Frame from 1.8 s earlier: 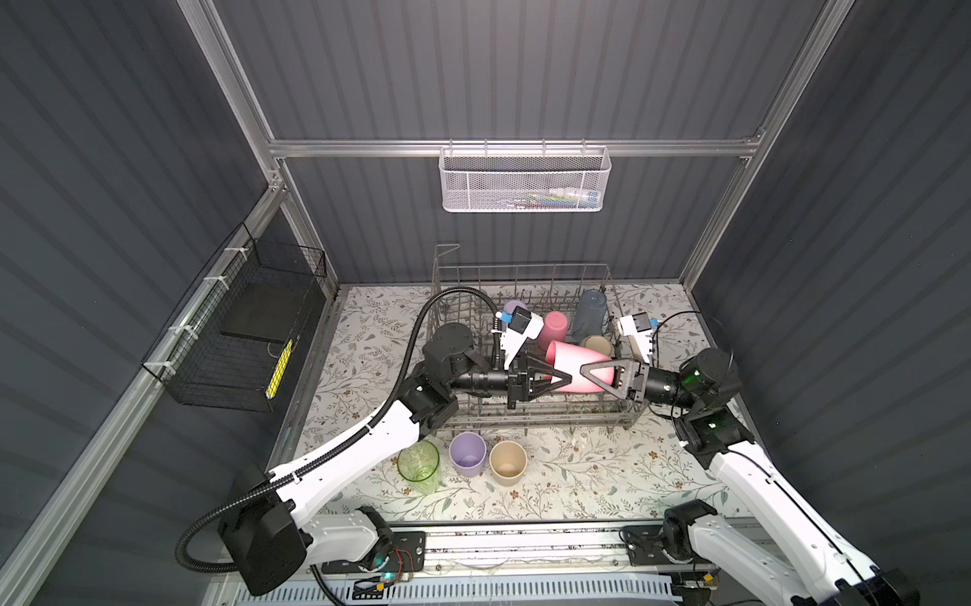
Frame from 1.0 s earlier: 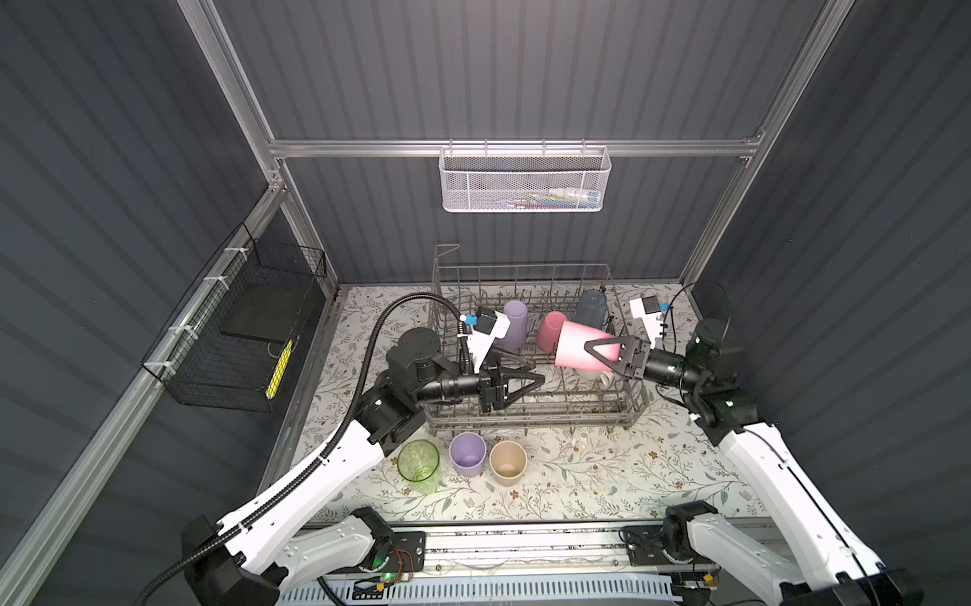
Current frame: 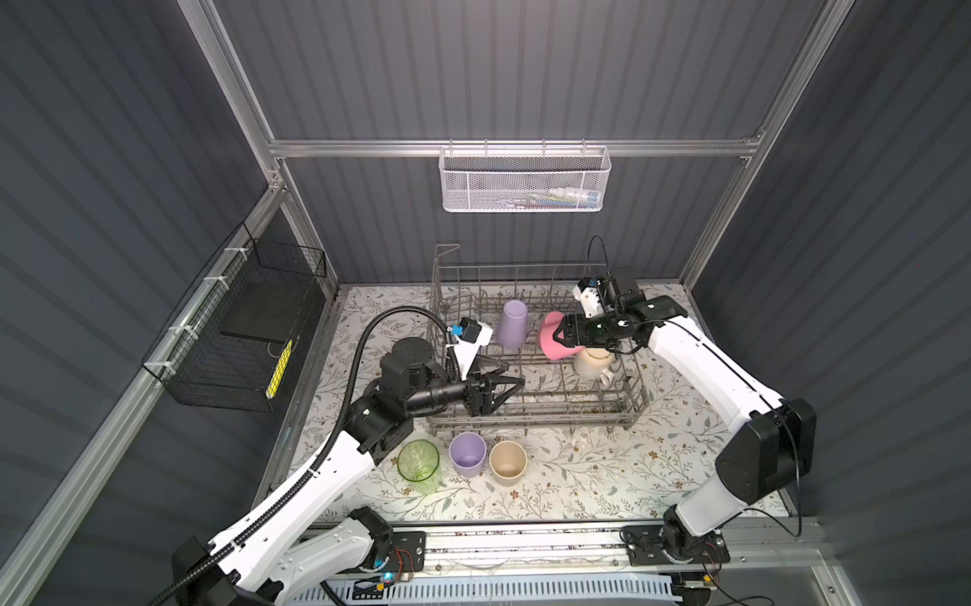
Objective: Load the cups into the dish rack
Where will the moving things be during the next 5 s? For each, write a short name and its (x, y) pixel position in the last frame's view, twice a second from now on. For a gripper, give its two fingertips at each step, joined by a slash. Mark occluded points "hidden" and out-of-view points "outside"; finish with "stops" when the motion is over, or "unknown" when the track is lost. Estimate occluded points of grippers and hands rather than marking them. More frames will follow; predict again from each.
pink cup: (561, 341) (558, 340) (554, 340) (549, 344) (547, 346) (546, 351) stops
robot's left gripper: (508, 366)/(523, 382) (505, 366)/(519, 381) (504, 366)/(517, 380) (504, 366)/(517, 380) (504, 365)/(517, 380) (503, 365)/(516, 380) (502, 366)/(515, 380) (502, 366)/(515, 380) (506, 363)/(520, 377) (520, 404)/(536, 427) (513, 440)/(531, 467)
robot's right gripper: (555, 335)/(579, 335) (551, 337)/(574, 335) (545, 337)/(568, 335) (539, 341)/(563, 337) (539, 345)/(562, 340) (534, 343)/(563, 335) (533, 343)/(563, 335) (539, 324)/(572, 317) (559, 329)/(594, 324) (585, 343)/(620, 342) (587, 340)/(622, 342)

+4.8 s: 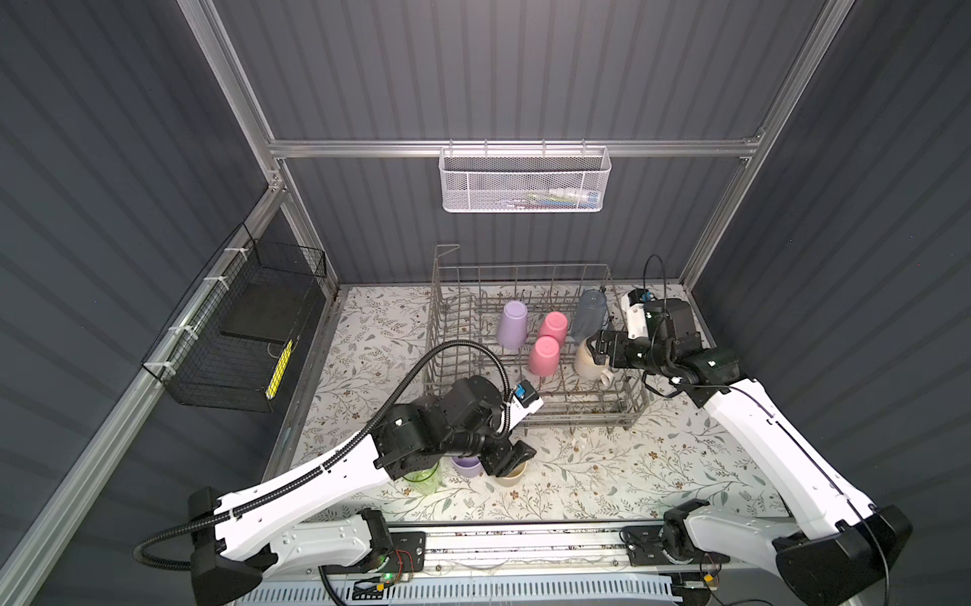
beige cup: (508, 462) (508, 462) hidden hidden hidden (554, 457) (559, 422) (540, 384) (531, 362) stops
robot's left gripper: (517, 429)/(534, 455) (509, 446)/(527, 471) (509, 458)/(525, 480) (516, 471)/(523, 480) (531, 478)/(532, 480) (558, 475)/(559, 477) (553, 425)/(554, 427) (533, 388)/(534, 389) (526, 364)/(526, 364) stops
robot's right gripper: (588, 340)/(623, 341) (586, 341)/(621, 342) (584, 343)/(617, 345) (585, 346)/(618, 348) (585, 346)/(618, 349) (578, 342)/(607, 346) (574, 339)/(593, 337) (571, 345)/(578, 339) (559, 360)/(561, 352) (540, 366)/(542, 358) (533, 363)/(535, 356)

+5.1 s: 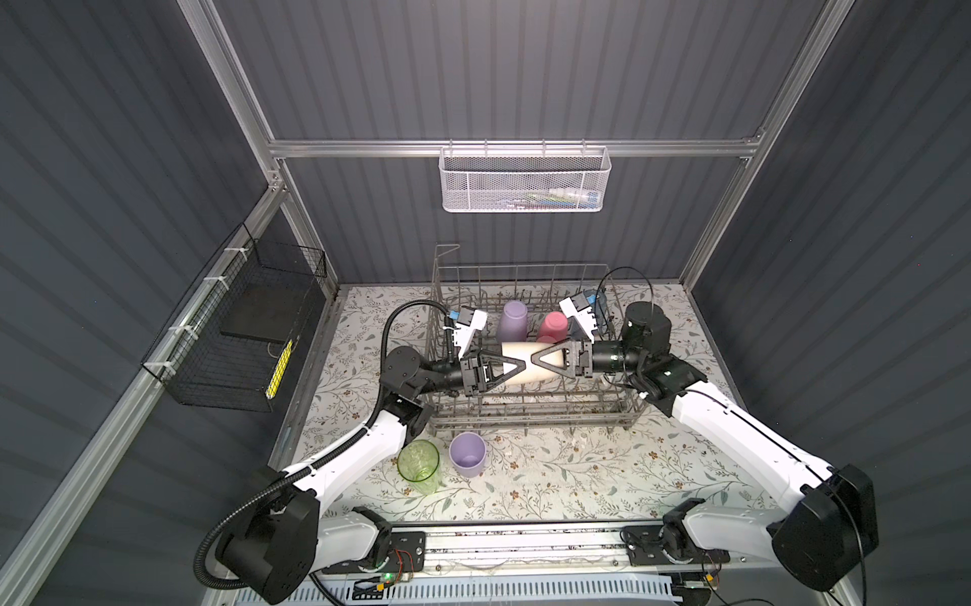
beige cup: (531, 362) (529, 362) (529, 353) (528, 343) (524, 338) (513, 338) (502, 338) (499, 341) (494, 344) stops
robot's left gripper: (525, 365)/(525, 365) (524, 365)/(525, 368) (509, 363)/(512, 370) (480, 361)/(494, 371) (462, 360)/(483, 369) stops
robot's right gripper: (532, 361)/(533, 356) (532, 360)/(534, 355) (553, 343)/(560, 339) (542, 331)/(557, 329) (515, 335)/(535, 329) (501, 332)/(521, 325) (495, 333)/(515, 325) (491, 335)/(511, 327) (486, 342)/(506, 334) stops

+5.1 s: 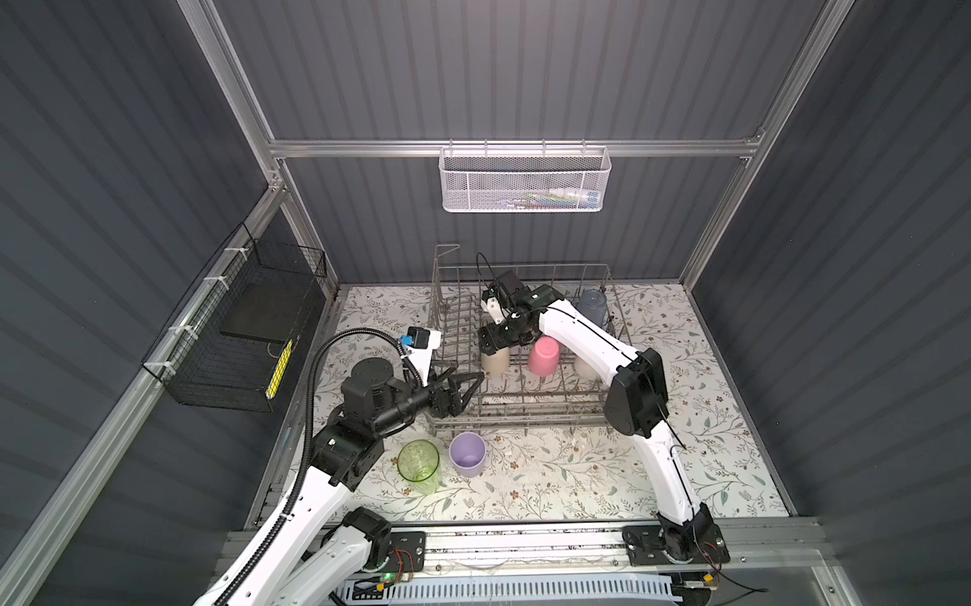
robot's left gripper: (458, 363)/(482, 375) (459, 364)/(483, 375) (460, 369)/(485, 382) (457, 386)/(481, 403) (475, 421)/(498, 446) (473, 425)/(501, 447) (473, 437)/(500, 454) (480, 442)/(502, 453) (479, 444)/(500, 454) (463, 447)/(485, 457) (461, 465)/(482, 475)
robot's right gripper: (482, 348)/(506, 338) (485, 332)/(512, 322) (496, 334)/(523, 325) (543, 315)/(571, 314) (545, 314)/(573, 314) (549, 322)/(577, 323) (559, 325)/(586, 328) (561, 327)/(587, 331) (560, 326)/(587, 330) (560, 328)/(587, 332) (561, 337)/(588, 340)

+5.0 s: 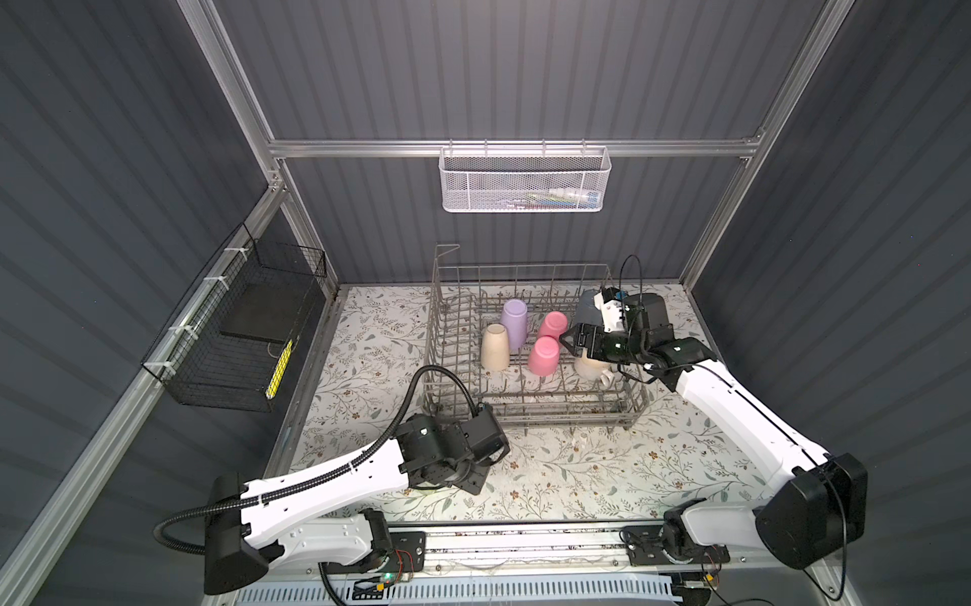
lavender cup: hidden hidden hidden hidden hidden hidden (504, 408) (511, 399) (522, 391) (526, 386) (529, 381)
robot's left gripper: (461, 465)/(482, 475) (466, 461)/(487, 471) (468, 459)/(487, 471) (473, 464)/(482, 469) (483, 470)/(484, 471) (496, 453)/(497, 454) (505, 430)/(506, 431) (503, 413)/(503, 414) (518, 409)/(518, 410) (524, 405)/(525, 406) (525, 392)/(525, 393)
robot's right gripper: (561, 337)/(588, 340) (562, 337)/(589, 340) (566, 339)/(593, 343) (567, 340)/(593, 344) (567, 340)/(593, 344) (565, 340)/(591, 345) (556, 342)/(570, 343) (561, 360)/(558, 360) (563, 366)/(549, 366) (554, 381)/(539, 379) (545, 378)/(530, 379)

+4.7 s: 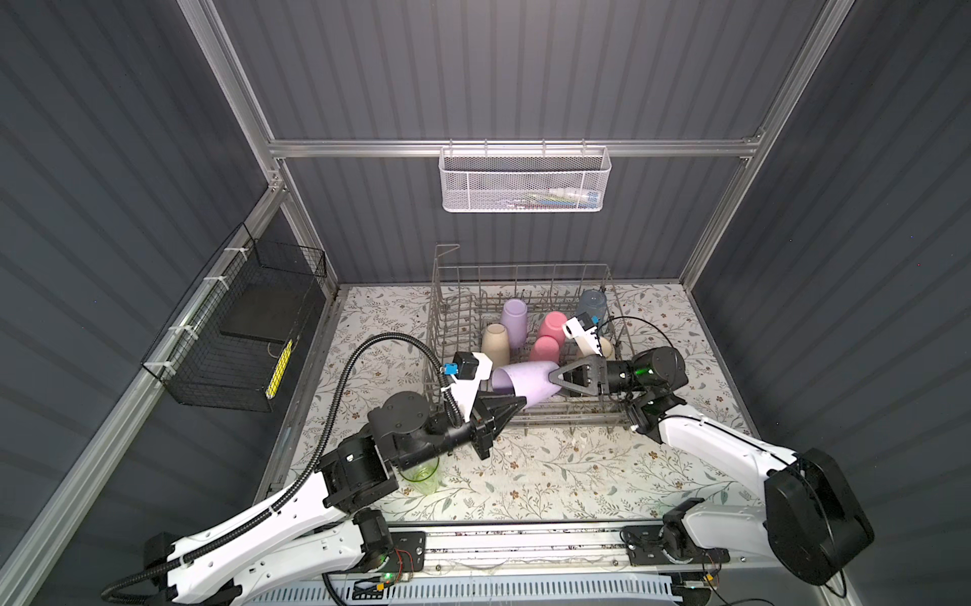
lavender cup: (526, 383) (531, 380) (531, 380) (532, 379) (533, 376) (534, 373) (538, 370) (549, 364) (567, 356) (591, 369) (608, 383)
robot's left gripper: (524, 399)/(525, 399) (528, 395)/(528, 395) (526, 393)/(527, 393) (526, 393)/(527, 393) (525, 390)/(526, 391) (527, 386)/(528, 387) (528, 383)/(530, 385) (520, 373)/(533, 385) (514, 367)/(529, 379) (504, 351)/(519, 357) (505, 350)/(519, 355)
robot's right gripper: (550, 384)/(534, 382) (541, 370)/(526, 373) (539, 371)/(524, 373) (538, 372)/(525, 373) (541, 372)/(525, 374) (542, 375)/(527, 376) (542, 373)/(528, 373) (554, 364)/(543, 367) (567, 357)/(561, 361) (585, 359)/(600, 360) (609, 376)/(635, 376)

